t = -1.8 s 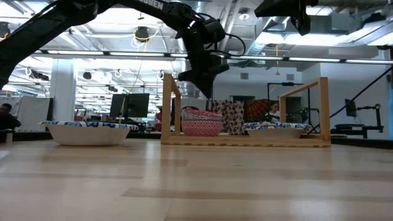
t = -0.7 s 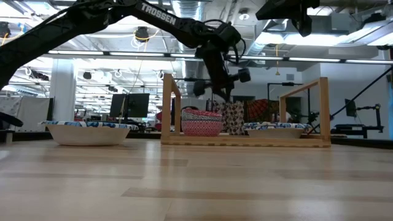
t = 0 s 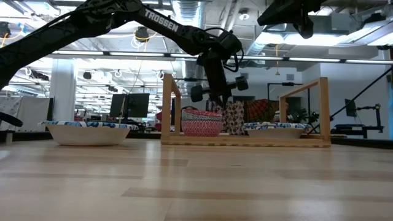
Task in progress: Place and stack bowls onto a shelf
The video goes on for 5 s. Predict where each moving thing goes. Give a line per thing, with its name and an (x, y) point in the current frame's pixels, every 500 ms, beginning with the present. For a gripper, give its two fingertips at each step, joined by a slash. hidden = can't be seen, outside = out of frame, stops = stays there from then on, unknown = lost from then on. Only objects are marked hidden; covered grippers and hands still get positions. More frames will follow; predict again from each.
robot's left gripper: (223, 104)/(223, 104) (225, 112)/(225, 112) (219, 114)/(219, 114) (223, 121)/(223, 121) (240, 88)/(240, 88) (237, 24)/(237, 24) outside outside outside outside outside
robot's right gripper: (259, 20)/(260, 23) (259, 20)/(260, 23) (259, 20)/(260, 23) (259, 21)/(260, 23) (260, 18)/(261, 20) (269, 1)/(269, 4) (232, 25)/(233, 27) (206, 83)/(206, 83) (204, 98)/(204, 98) (208, 106)/(208, 106) (219, 64)/(220, 64)

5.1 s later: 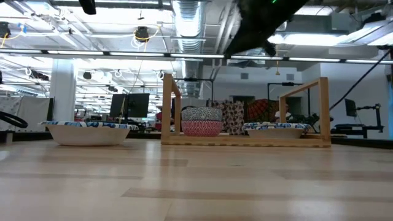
white paper bowl with blue pattern: (88, 133) (88, 133) (88, 133) (88, 133) (108, 132) (177, 129) (247, 134) (255, 141) (255, 141) (255, 141) (251, 109)
robot's left gripper: outside outside (92, 80)/(92, 80) (82, 129)/(82, 129) (88, 148)/(88, 148) (130, 175)/(130, 175) (234, 133)/(234, 133) (195, 39)/(195, 39) (143, 6)/(143, 6) (139, 6)/(139, 6) (139, 7)/(139, 7)
robot's right gripper: (228, 51)/(229, 52) (264, 25)/(266, 30) (262, 29)/(263, 33) (261, 32)/(262, 33) (261, 31)/(262, 31) (261, 31)/(261, 31) (262, 28)/(262, 29) (303, 38)/(304, 41) (323, 75)/(338, 96) (304, 120)/(324, 142) (296, 134)/(304, 144)

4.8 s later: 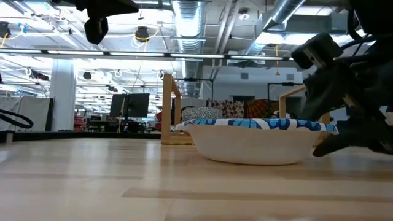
white paper bowl with blue pattern: (255, 141) (245, 61) (248, 37) (253, 70) (256, 82) (259, 91) (263, 99) (268, 106) (274, 112) (279, 112) (279, 113)
robot's right gripper: (294, 131)/(313, 153) (285, 93)/(286, 94) (267, 47)/(267, 47) (273, 83)/(273, 84) (281, 86)/(282, 86) (282, 95)/(282, 95) (286, 108)/(288, 109) (288, 105)/(292, 107) (292, 101)/(301, 105) (289, 101)/(306, 108) (291, 105)/(309, 111)

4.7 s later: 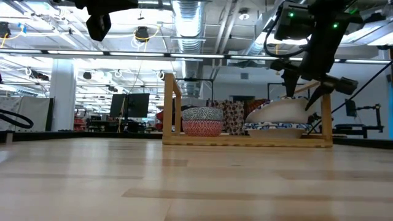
robot's left gripper: (138, 4)/(138, 4) (139, 6)/(139, 6) (140, 12)/(140, 12) (142, 18)/(142, 18) (142, 18)/(142, 18) (141, 19)/(141, 19) (141, 19)/(141, 19) (141, 19)/(141, 19) (141, 20)/(141, 20) (141, 21)/(141, 21) (140, 24)/(140, 24)
robot's right gripper: (289, 102)/(305, 109) (292, 105)/(310, 110) (286, 91)/(303, 98) (289, 100)/(304, 105) (282, 91)/(282, 91) (273, 85)/(273, 85) (274, 91)/(274, 91) (277, 98)/(277, 98) (277, 118)/(278, 119) (284, 109)/(284, 109) (287, 104)/(287, 104)

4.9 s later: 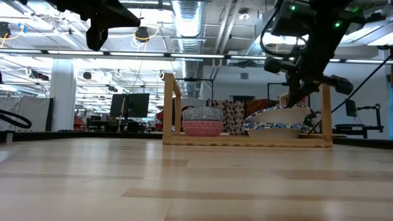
white paper bowl with blue pattern: (278, 118) (275, 120) (273, 128) stops
robot's right gripper: (287, 105)/(287, 105) (284, 114)/(284, 114) (274, 109)/(274, 109) (287, 111)/(287, 111) (265, 85)/(266, 86) (276, 43)/(276, 46) (366, 44)/(366, 65) outside outside outside (359, 123)/(378, 132)

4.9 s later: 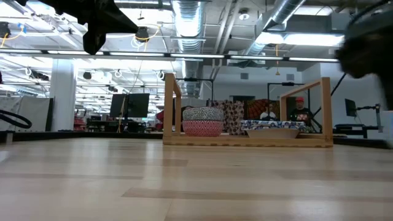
teal star-patterned bowl: (389, 130) (334, 134) (322, 134) (323, 134) (278, 96) (222, 71) (205, 79) (205, 91) (203, 96) (205, 104) (204, 108)
robot's right gripper: outside (282, 110)/(296, 121) (324, 79)/(333, 98) (319, 125)/(323, 134) (294, 103)/(295, 104) (199, 55)/(199, 56) (210, 92)/(209, 92) (212, 99)/(212, 99) (208, 99)/(207, 99) (207, 104)/(206, 103) (208, 109)/(205, 107)

